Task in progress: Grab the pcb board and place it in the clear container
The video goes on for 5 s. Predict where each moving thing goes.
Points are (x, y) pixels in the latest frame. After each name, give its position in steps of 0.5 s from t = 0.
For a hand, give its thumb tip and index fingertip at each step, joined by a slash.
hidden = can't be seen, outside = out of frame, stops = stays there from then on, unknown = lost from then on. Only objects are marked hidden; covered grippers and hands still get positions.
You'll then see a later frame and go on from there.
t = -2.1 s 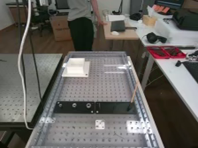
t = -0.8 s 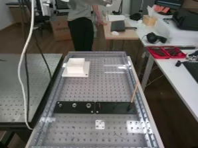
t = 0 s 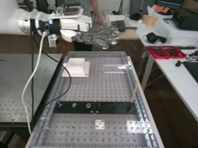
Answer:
five-fingered robot hand: (102, 30)/(119, 30) (97, 49)/(113, 50) (98, 68)/(113, 78) (101, 84)/(111, 94) (104, 92)/(117, 104) (105, 93)/(119, 105) (106, 94)/(121, 105) (107, 95)/(123, 106) (106, 97)/(122, 108) (108, 95)/(124, 106) (108, 97)/(124, 108)
human hand in black glove on the left: outside (89, 1)/(93, 2) (89, 9)/(94, 11) (91, 14)/(95, 17) (92, 17)/(97, 19) (93, 18)/(97, 20) (93, 18)/(98, 21) (93, 19)/(98, 22) stops

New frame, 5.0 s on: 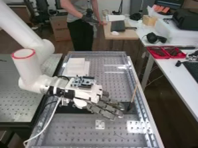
five-fingered robot hand: (108, 97)/(124, 108) (109, 98)/(125, 109) (109, 88)/(125, 96) (109, 74)/(126, 77) (112, 46)/(128, 44) (116, 47)/(129, 44) (117, 55)/(131, 54) (115, 51)/(129, 53) (107, 40)/(122, 41) (94, 34)/(112, 38) (91, 33)/(110, 37)
human hand in black glove on the left: (94, 20)/(99, 22) (94, 21)/(100, 23) (95, 14)/(100, 15) (95, 8)/(100, 8) (97, 5)/(102, 5) (99, 8)/(104, 9) (99, 10)/(104, 10) (97, 6)/(102, 7) (93, 1)/(97, 1) outside outside
bare human hand on the right: (98, 26)/(104, 25) (98, 26)/(104, 25) (98, 26)/(104, 25) (98, 26)/(104, 25) (98, 26)/(104, 25) (99, 26)/(104, 25) (99, 26)/(104, 25) (102, 26)/(108, 25) (111, 26)/(117, 25) (111, 26)/(117, 26) (101, 28)/(106, 29)

